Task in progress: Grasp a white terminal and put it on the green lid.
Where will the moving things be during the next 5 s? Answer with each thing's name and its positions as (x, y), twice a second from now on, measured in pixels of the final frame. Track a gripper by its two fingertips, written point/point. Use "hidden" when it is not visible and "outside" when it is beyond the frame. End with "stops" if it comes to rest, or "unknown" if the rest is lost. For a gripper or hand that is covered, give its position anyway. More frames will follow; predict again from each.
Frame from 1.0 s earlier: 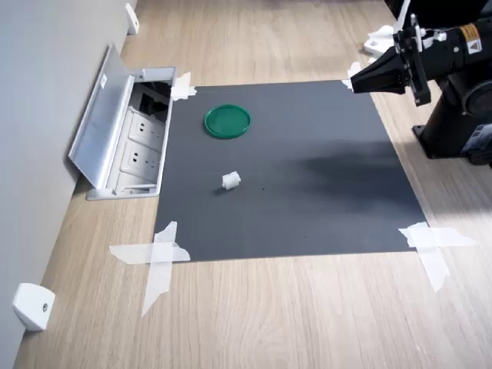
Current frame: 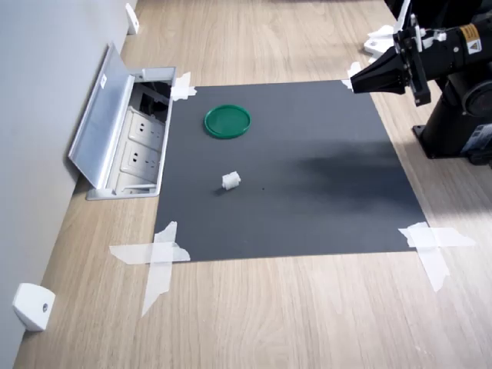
white terminal: (231, 181) (231, 181) (231, 181) (231, 181) (231, 181) (231, 181) (231, 181) (231, 181) (231, 181) (233, 162) (234, 118)
black robot gripper: (354, 89)/(351, 81) (354, 76)/(351, 68) (354, 64)/(351, 55) (354, 43)/(351, 34) (339, 84)/(332, 78) (280, 108)/(266, 97) (260, 135)/(244, 121) (252, 163)/(236, 148) (243, 191)/(227, 175) (240, 169)/(231, 158) (238, 123)/(233, 115)

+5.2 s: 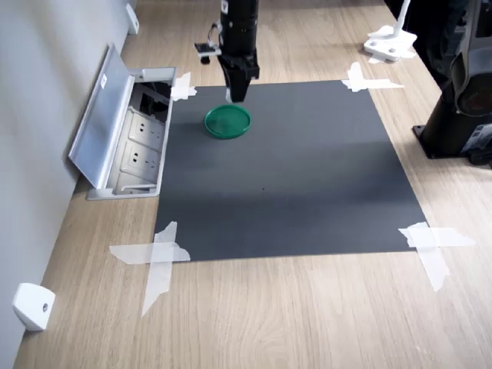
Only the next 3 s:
white terminal: (234, 95) (231, 117) (232, 120) (233, 124) (234, 129) stops
black robot gripper: (238, 101)/(233, 92) (234, 122)/(230, 113) (234, 113)/(226, 101) (265, 79)/(254, 65) (333, 42)/(327, 31) (359, 45)/(358, 34) (351, 70)/(350, 60)

